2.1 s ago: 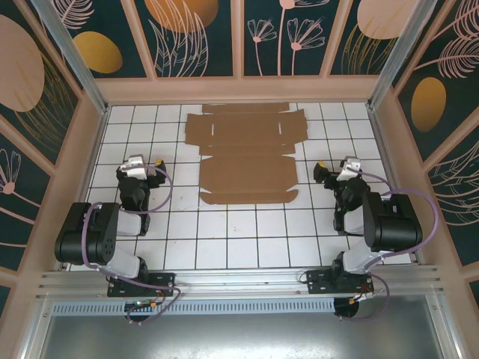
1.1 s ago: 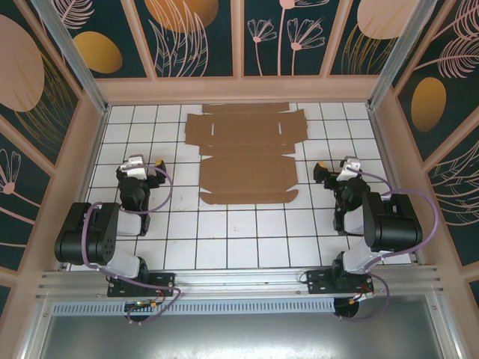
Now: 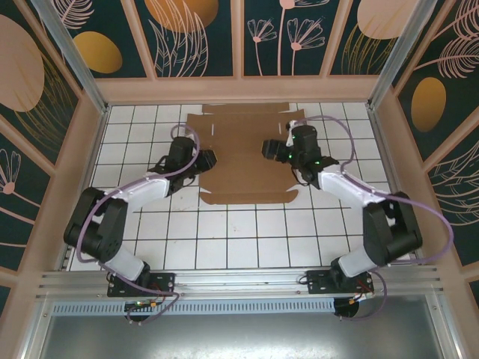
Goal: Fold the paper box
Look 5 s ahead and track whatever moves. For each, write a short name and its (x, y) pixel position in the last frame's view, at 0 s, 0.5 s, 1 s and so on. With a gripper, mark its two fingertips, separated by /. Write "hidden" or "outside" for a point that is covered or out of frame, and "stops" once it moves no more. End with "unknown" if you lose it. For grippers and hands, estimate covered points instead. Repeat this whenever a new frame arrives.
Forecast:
brown cardboard box blank: (246, 153) (246, 153) (248, 155) (255, 162) (260, 169) (254, 170) (247, 170) (237, 174) stops
robot's left gripper: (207, 158)/(213, 156) (228, 164)/(228, 164) (225, 174)/(225, 174) (223, 169)/(224, 169) (227, 153)/(227, 153) (246, 166)/(247, 166) (227, 170)/(228, 170) (218, 153)/(218, 153) (202, 156)/(202, 156) stops
robot's right gripper: (266, 144)/(286, 146) (274, 163)/(274, 163) (272, 168)/(274, 168) (265, 187)/(268, 187) (228, 194)/(239, 194) (275, 162)/(290, 166) (255, 186)/(269, 188) (262, 160)/(281, 165) (291, 169)/(304, 178) (288, 170)/(298, 179) (292, 175)/(299, 182)

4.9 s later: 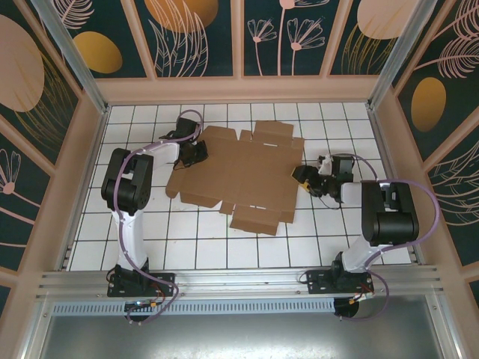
brown cardboard box blank: (238, 175) (238, 175) (242, 167) (247, 159) (245, 165) (239, 167) (230, 167) (227, 171) (235, 165) (240, 163) (236, 166)
robot's left gripper: (203, 157)/(203, 157) (203, 157)/(203, 157) (204, 158)/(204, 158) (208, 181)/(208, 181) (198, 161)/(198, 161) (204, 166)/(204, 166) (205, 166)/(205, 166) (208, 167)/(208, 167) (208, 167)/(208, 167) (204, 166)/(205, 165) (204, 167)/(208, 164)
robot's right gripper: (292, 174)/(300, 182) (278, 177)/(283, 183) (283, 171)/(283, 172) (287, 156)/(287, 157) (282, 157)/(283, 157) (279, 151)/(280, 151) (259, 152)/(260, 152) (230, 161)/(238, 159) (240, 151)/(249, 148) (283, 148)/(289, 148) (282, 164)/(291, 167)

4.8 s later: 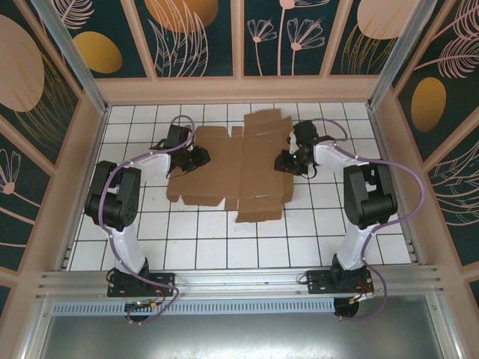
brown cardboard box blank: (236, 166) (237, 166) (236, 165) (233, 165) (233, 165) (233, 165) (231, 165) (233, 167) (239, 176) (243, 181) (243, 181)
robot's left gripper: (203, 161)/(208, 159) (204, 168)/(207, 167) (204, 168)/(206, 166) (204, 167)/(206, 166) (201, 159)/(206, 156) (203, 139)/(204, 139) (199, 158)/(199, 158) (204, 176)/(204, 176) (228, 197)/(229, 197) (233, 203)/(236, 203) (244, 148)/(253, 147)
robot's right gripper: (277, 168)/(284, 170) (288, 159)/(296, 163) (290, 165)/(291, 166) (281, 158)/(281, 158) (279, 156)/(289, 154) (289, 141)/(290, 141) (269, 175)/(269, 175) (270, 156)/(272, 156) (254, 147)/(260, 146) (251, 153)/(257, 152) (265, 125)/(276, 127)

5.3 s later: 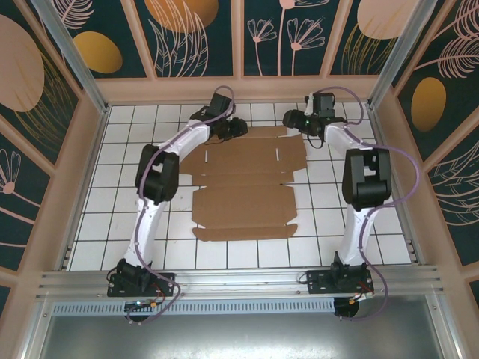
robot's left gripper: (238, 133)/(245, 130) (239, 140)/(244, 138) (238, 140)/(244, 137) (236, 138)/(241, 136) (234, 139)/(241, 136) (229, 155)/(234, 153) (229, 155)/(233, 153) stops
robot's right gripper: (286, 120)/(300, 124) (280, 124)/(292, 129) (278, 129)/(281, 130) (262, 126)/(270, 127) (289, 132)/(300, 136) (293, 143)/(303, 148) (293, 149)/(295, 150) (284, 143)/(285, 143) (267, 146)/(270, 145) (255, 150)/(260, 148) (278, 142)/(279, 141)

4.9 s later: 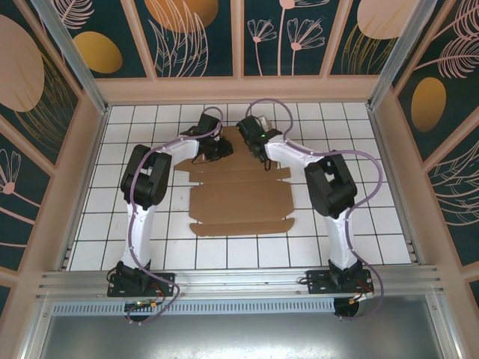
robot's left gripper: (226, 154)/(230, 152) (227, 153)/(230, 152) (227, 153)/(230, 152) (227, 153)/(230, 152) (227, 153)/(230, 152) (227, 153)/(230, 152) (225, 152)/(231, 149) (191, 117)/(199, 112) (182, 130)/(197, 122) (185, 124)/(200, 117) (187, 130)/(201, 123)
robot's right gripper: (272, 143)/(273, 142) (283, 148)/(284, 147) (286, 138)/(303, 137) (283, 170)/(297, 175) (278, 167)/(288, 172) (265, 168)/(274, 172) (270, 141)/(283, 143) (248, 146)/(269, 142) (238, 158)/(259, 151) stops

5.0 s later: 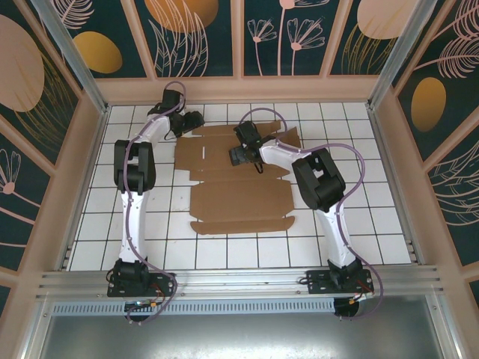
robot's left gripper: (187, 130)/(200, 123) (193, 131)/(203, 124) (206, 129)/(214, 121) (195, 130)/(206, 122) (173, 152)/(184, 145) (182, 153)/(189, 147) (189, 153)/(194, 147) (206, 151)/(214, 143) (196, 148)/(208, 140) (182, 139)/(193, 132) (181, 143)/(184, 142)

